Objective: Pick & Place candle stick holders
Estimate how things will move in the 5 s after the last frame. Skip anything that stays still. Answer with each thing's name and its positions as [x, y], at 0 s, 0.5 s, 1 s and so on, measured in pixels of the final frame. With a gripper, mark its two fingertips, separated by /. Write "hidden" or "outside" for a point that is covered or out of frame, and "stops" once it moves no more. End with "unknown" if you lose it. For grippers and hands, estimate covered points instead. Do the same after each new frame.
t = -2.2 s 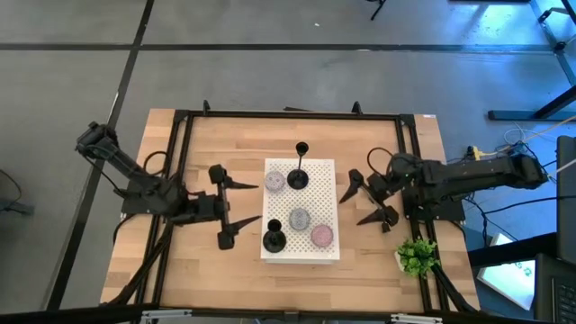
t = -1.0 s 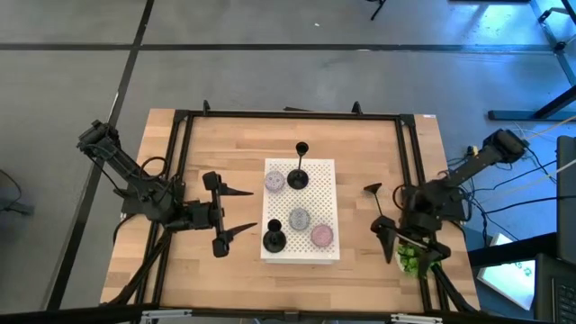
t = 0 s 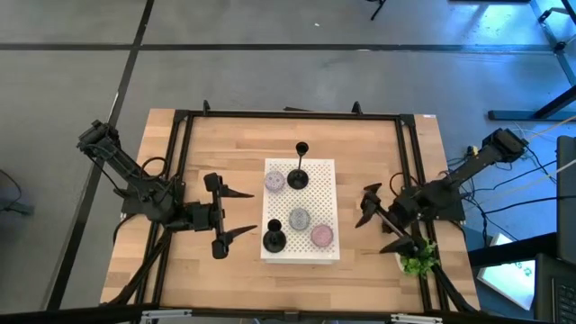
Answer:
black candlestick holder: [378, 206] [378, 206] [378, 206] [378, 206] [378, 206] [378, 206] [378, 206] [379, 206] [377, 208] [370, 210] [361, 216]
robot's right gripper: [380, 251]/[356, 227] [368, 245]/[349, 220] [351, 221]/[354, 204] [373, 214]/[388, 207] [372, 213]/[389, 206] [374, 211]/[390, 206] [376, 212]/[386, 209] [379, 212]/[382, 211] [380, 212]/[381, 212] [377, 213]/[377, 213] [376, 211]/[376, 211]

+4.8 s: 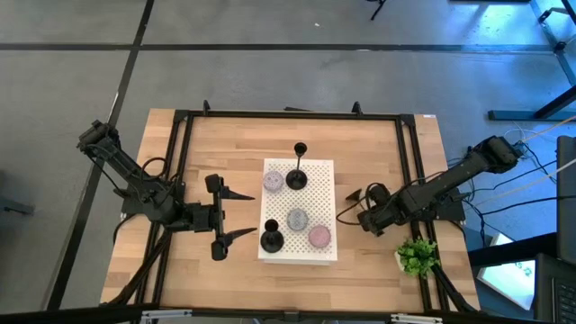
black candlestick holder: [364, 212] [355, 221] [348, 238] [341, 254] [338, 261] stops
robot's right gripper: [375, 212]/[375, 212] [367, 216]/[368, 215] [357, 227]/[360, 222] [359, 232]/[362, 226] [356, 245]/[357, 237] [366, 273]/[361, 264] [356, 274]/[352, 251] [346, 272]/[346, 248] [344, 272]/[344, 249] [344, 270]/[344, 249] [341, 270]/[341, 253]

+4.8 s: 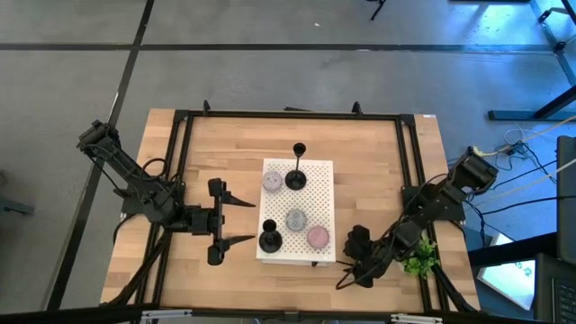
black candlestick holder: [338, 261] [338, 261] [338, 260] [339, 257] [339, 249] [341, 245] [346, 240] [352, 231] [358, 220] [361, 213] [362, 206]
robot's right gripper: [343, 270]/[344, 251] [341, 270]/[341, 254] [343, 264]/[343, 256] [345, 266]/[345, 265] [338, 252]/[338, 251] [341, 250]/[341, 249] [348, 244]/[349, 243] [354, 238]/[354, 237] [362, 230]/[363, 230] [367, 223]/[368, 222] [369, 216]/[369, 216]

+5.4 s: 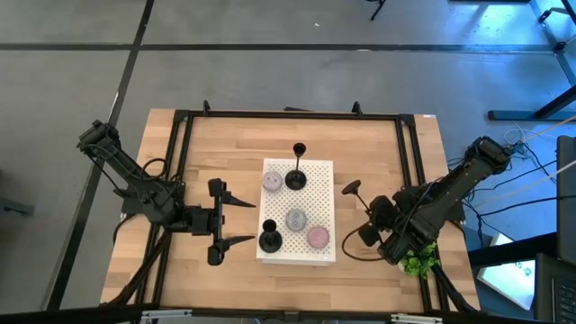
black candlestick holder: [362, 202] [362, 197] [362, 188] [361, 185] [360, 181] [363, 176] [366, 170] [366, 173] [357, 183] [343, 193] [331, 211]
robot's right gripper: [366, 211]/[367, 211] [366, 207]/[367, 207] [364, 196]/[364, 196] [363, 193]/[363, 192] [361, 186]/[361, 185] [359, 176]/[360, 175] [360, 171]/[360, 170] [360, 174]/[361, 173] [353, 184]/[354, 183] [344, 193]/[344, 192] [331, 210]/[332, 209]

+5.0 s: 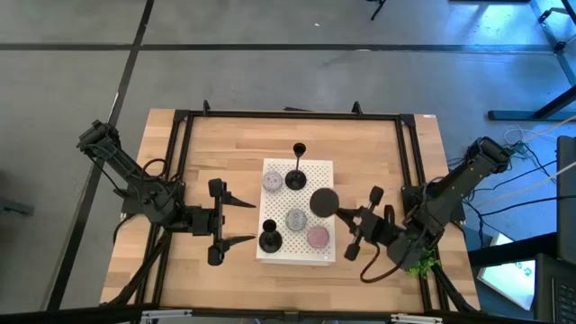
black candlestick holder: [331, 208] [331, 258] [340, 276] [341, 261] [340, 237] [339, 214] [337, 190] [341, 169] [328, 162] [337, 170] [339, 175]
robot's left gripper: [255, 208]/[255, 236] [255, 208]/[255, 236] [255, 208]/[255, 236] [255, 208]/[255, 236] [256, 208]/[255, 237] [256, 208]/[255, 237] [256, 208]/[255, 236] [256, 208]/[255, 236] [260, 198]/[261, 226] stops
robot's right gripper: [333, 208]/[333, 207] [326, 256]/[325, 255] [334, 281]/[333, 280] [322, 265]/[321, 264] [317, 253]/[316, 252] [326, 222]/[325, 220] [326, 197]/[325, 196] [329, 175]/[329, 174] [319, 167]/[319, 167] [333, 171]/[333, 170] [321, 186]/[321, 185]

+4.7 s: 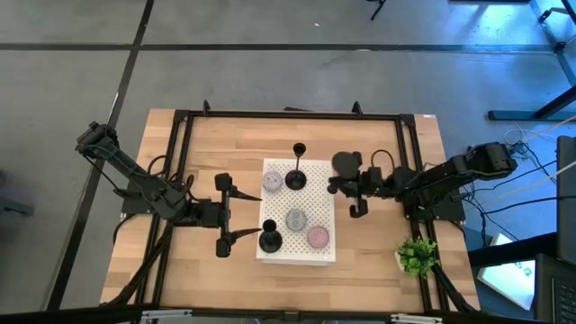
black candlestick holder: [340, 174] [338, 175] [336, 176] [332, 174] [328, 173] [325, 172] [325, 172] [326, 171] [327, 169] [327, 169] [332, 166]
robot's left gripper: [262, 201]/[262, 228] [262, 201]/[262, 228] [262, 200]/[262, 228] [267, 195]/[268, 222] [269, 195]/[269, 222] [267, 193]/[269, 220] [261, 174]/[269, 199] [253, 157]/[265, 177] [248, 157]/[255, 178] [250, 162]/[255, 185] [251, 164]/[255, 187]
robot's right gripper: [330, 179]/[330, 178] [321, 184]/[321, 183] [328, 180]/[328, 179] [328, 179]/[327, 178] [317, 181]/[317, 180] [317, 179]/[316, 178] [316, 178]/[316, 177] [316, 178]/[316, 177] [317, 175]/[317, 174] [318, 176]/[318, 176] [319, 167]/[319, 166]

